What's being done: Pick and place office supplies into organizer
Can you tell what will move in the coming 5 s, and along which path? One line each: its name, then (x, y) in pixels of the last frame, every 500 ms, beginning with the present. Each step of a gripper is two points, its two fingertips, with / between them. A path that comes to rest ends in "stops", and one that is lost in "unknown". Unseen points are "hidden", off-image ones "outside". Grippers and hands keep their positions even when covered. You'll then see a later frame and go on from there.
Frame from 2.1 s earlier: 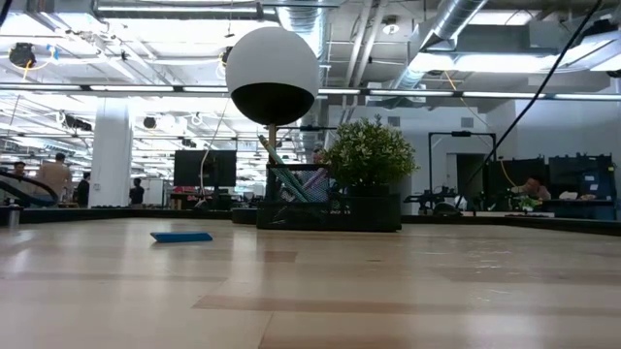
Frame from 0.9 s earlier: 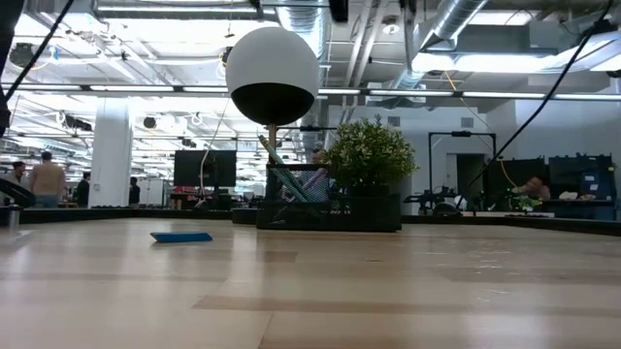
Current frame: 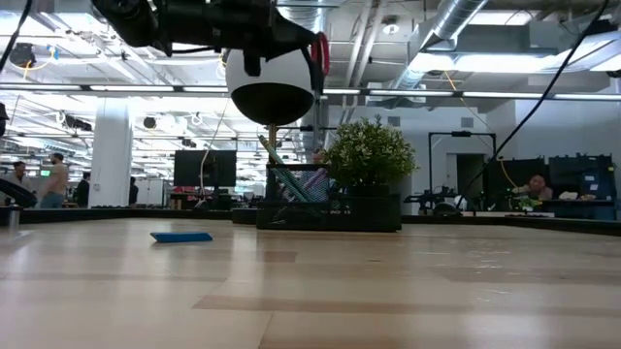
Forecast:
red-handled scissors: (319, 81) (324, 107) (327, 138) (323, 141) (314, 123) (307, 163) (300, 164) (289, 168) stops
robot's left gripper: (313, 37)/(314, 35) (321, 67)/(322, 65) (331, 107)/(332, 105) (328, 123)/(333, 118) (332, 76)/(336, 69) (320, 123)/(325, 119) (323, 120)/(331, 109) outside outside (141, 138)/(144, 130) (176, 238)/(183, 238)

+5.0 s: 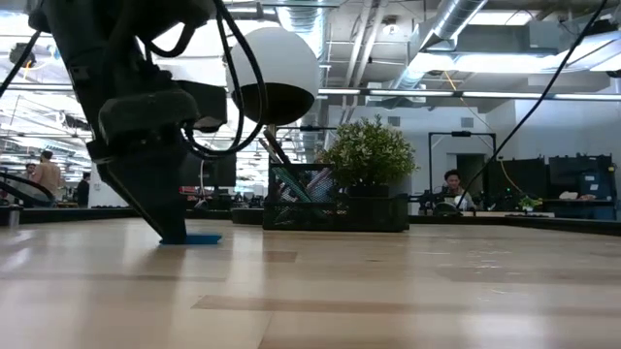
blue eraser: (191, 238) (224, 222) (257, 205) (293, 196) (340, 219) (362, 230) stops
black mesh desk organizer: (334, 203) (334, 203) (334, 203) (335, 203) (343, 203) stops
robot's left gripper: (176, 238)/(183, 238) (183, 238)/(190, 241) (185, 253)/(191, 254) (302, 178)/(304, 177) (307, 173)/(308, 173) (341, 56)/(341, 56) outside outside outside outside (143, 6)/outside
robot's right gripper: outside outside outside outside outside outside (499, 16)/(508, 31) outside outside outside (354, 86)/(366, 110)

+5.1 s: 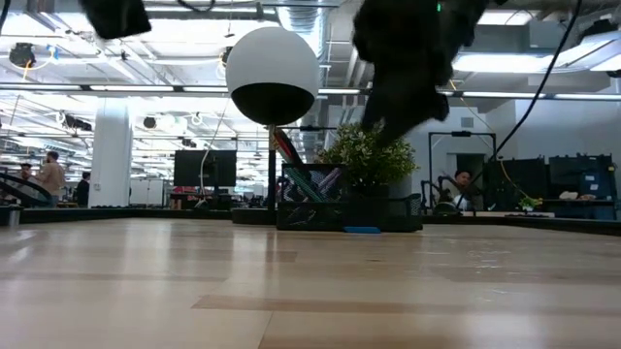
yellow sticky note pad: hidden hidden hidden hidden hidden hidden (352, 145) (380, 179) (376, 206) (375, 211) (375, 211)
robot's left gripper: (122, 26)/(111, 3) outside outside outside outside (177, 201)/(177, 201) (346, 124)/(346, 124) (375, 154)/(375, 153) (370, 156)/(381, 153) (375, 142)/(381, 137) (377, 206)/(377, 206)
robot's right gripper: (360, 118)/(372, 137) (360, 117)/(376, 140) (346, 102)/(363, 128) (353, 94)/(369, 123) (378, 76)/(390, 110) (411, 60)/(416, 80) (484, 30)/(490, 41) (478, 32)/(484, 42) (469, 34)/(475, 44) (459, 23)/(464, 32) outside/(448, 11)

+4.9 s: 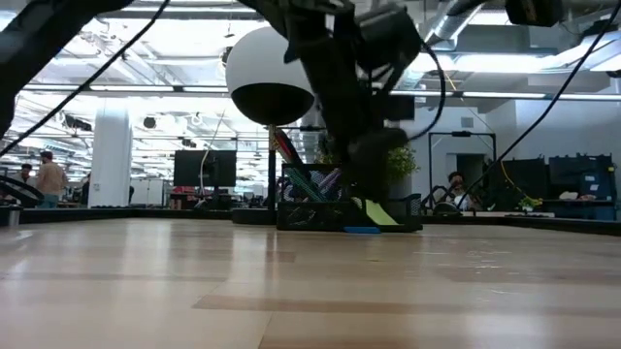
red-handled scissors: (299, 167) (299, 167) (299, 167) (299, 167) (299, 167) (299, 167) (299, 167) (299, 167) (300, 167) (308, 167) (316, 168)
yellow sticky note pad: (375, 211) (375, 211) (375, 211) (375, 211) (375, 211) (375, 211) (375, 211) (375, 211) (376, 212) (385, 212) (394, 213)
black mesh desk organizer: (346, 203) (346, 203) (346, 203) (346, 203) (346, 203) (346, 203) (346, 203) (346, 203) (348, 203) (358, 203) (368, 203)
robot's left gripper: (379, 194)/(379, 194) (364, 225)/(364, 225) (348, 234)/(348, 234) (322, 180)/(322, 180) outside outside outside outside stops
robot's right gripper: (445, 5)/(450, 16) outside/(449, 11) outside/(450, 10) outside/(454, 4) outside (478, 55)/(481, 65) (402, 53)/(400, 61) (348, 112)/(348, 119) (335, 183)/(333, 186) (352, 207)/(352, 209) (369, 234)/(369, 235)

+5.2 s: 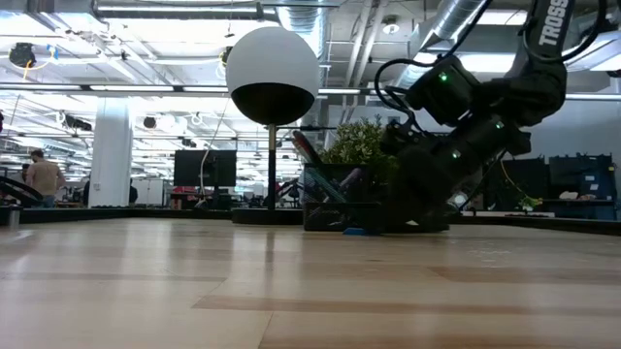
blue eraser: (363, 232) (361, 232) (359, 232) (357, 232) hidden hidden hidden hidden (356, 215) stops
robot's right gripper: (365, 231)/(367, 232) (378, 243)/(378, 240) (357, 248)/(367, 248) (357, 256)/(371, 253) (352, 252)/(367, 250) (355, 251)/(361, 250) (340, 195)/(345, 196) (352, 194)/(356, 194) (325, 176)/(339, 177) outside/(378, 8) (444, 37)/(448, 53)

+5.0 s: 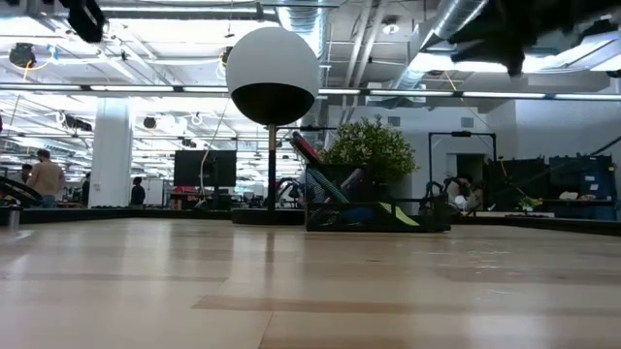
robot's left gripper: outside (146, 10)/(146, 10) outside (169, 88)/(169, 88) (169, 92)/(169, 92) stops
robot's right gripper: (444, 37)/(448, 53) (490, 99)/(491, 113) (472, 96)/(472, 108) stops

